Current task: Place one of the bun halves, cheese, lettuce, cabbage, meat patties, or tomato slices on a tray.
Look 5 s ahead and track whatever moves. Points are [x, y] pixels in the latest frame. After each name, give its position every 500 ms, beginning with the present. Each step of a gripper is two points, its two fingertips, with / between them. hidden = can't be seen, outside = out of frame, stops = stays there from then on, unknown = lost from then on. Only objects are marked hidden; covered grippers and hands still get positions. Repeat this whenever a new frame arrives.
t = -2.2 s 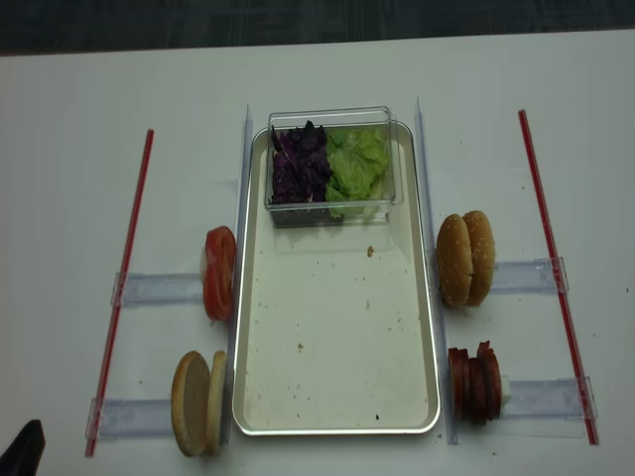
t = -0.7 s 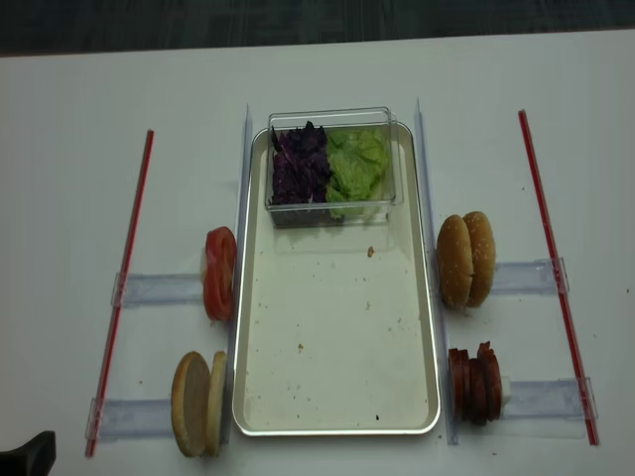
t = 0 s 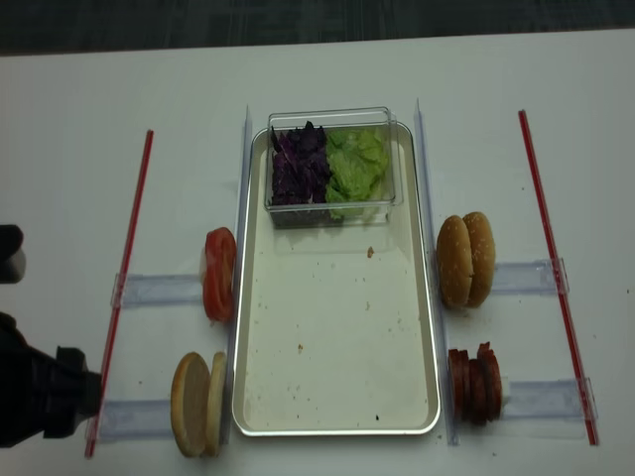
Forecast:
black robot gripper: [99, 399]/[97, 389] [120, 387]/[115, 377] [167, 388]/[131, 382] [215, 389]/[148, 386] [262, 391]/[165, 391] [261, 391]/[167, 391] [260, 404]/[172, 403] [250, 416]/[176, 414] [225, 410]/[200, 410] [220, 410]/[204, 410] [218, 403]/[203, 403]

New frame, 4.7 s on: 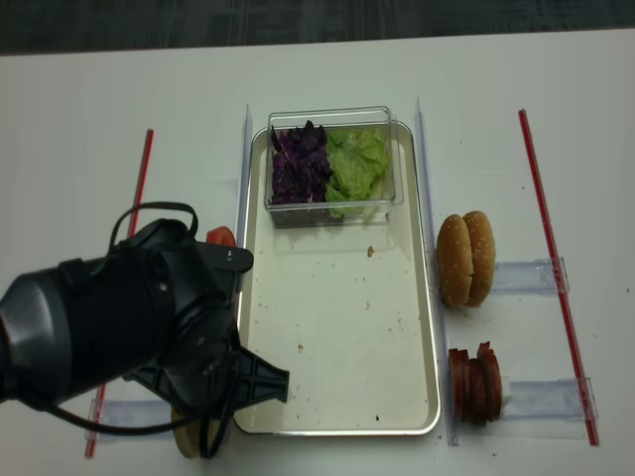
plain pale bun half: [213, 403] [210, 397] [201, 355] [185, 297] [188, 291] [268, 267] [330, 225] [337, 222] [337, 258] [339, 274] [341, 280]
black robot gripper: [219, 410]/[204, 410] [217, 399]/[202, 399] [209, 355]/[192, 355] [192, 296]/[171, 296] [193, 288]/[172, 288] [270, 265]/[252, 270] [329, 224]/[315, 233] [336, 219]/[322, 228] [336, 254]/[323, 264] [339, 269]/[326, 279] [340, 276]/[328, 285]

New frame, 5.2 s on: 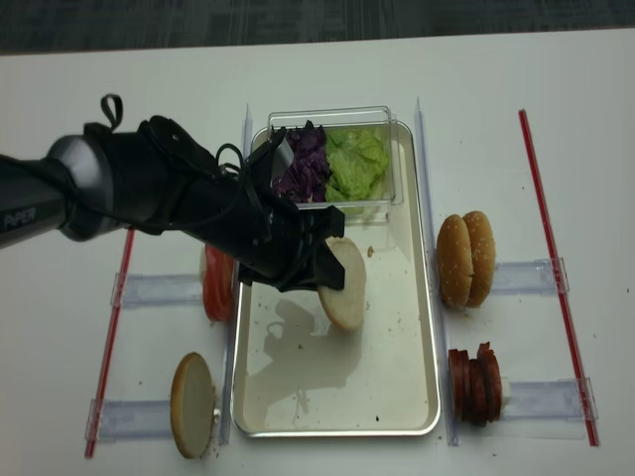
plain pale bun half: [341, 284] [339, 298] [337, 311] [332, 314] [328, 315] [328, 315] [328, 315] [330, 319] stops
black robot gripper: [341, 279]/[328, 288] [341, 282]/[327, 292] [341, 285]/[325, 296] [347, 282]/[314, 299] [353, 279]/[305, 301] [355, 276]/[304, 301] [357, 273]/[302, 301] [354, 268]/[298, 300] [350, 264]/[295, 298] [355, 230]/[300, 268] [365, 162]/[305, 205]

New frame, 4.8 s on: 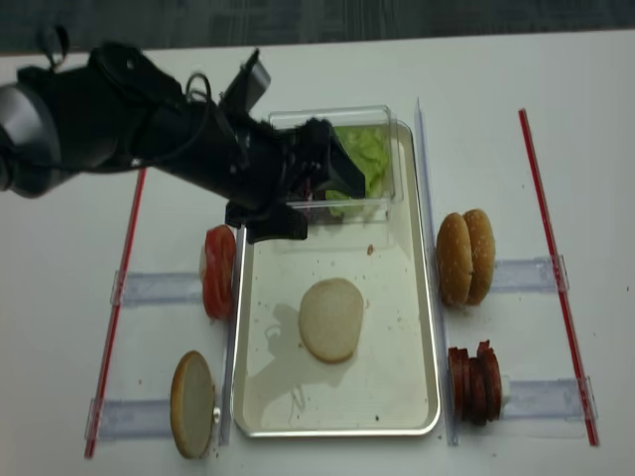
black robot gripper: [363, 187]/[307, 230] [369, 107]/[302, 152] [349, 77]/[279, 122] [293, 87]/[224, 124] [247, 106]/[172, 125] [201, 115]/[120, 114] [178, 115]/[92, 107] [144, 108]/[57, 104] [116, 123]/[31, 120] [87, 244]/[39, 238] [59, 365]/[47, 356]

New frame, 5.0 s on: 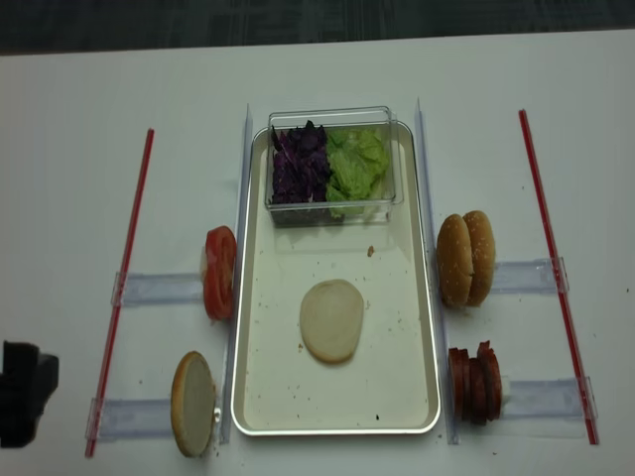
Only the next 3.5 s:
black robot gripper: [57, 375]/[48, 365] [51, 416]/[44, 409] [50, 427]/[44, 423] [58, 429]/[51, 426] stops

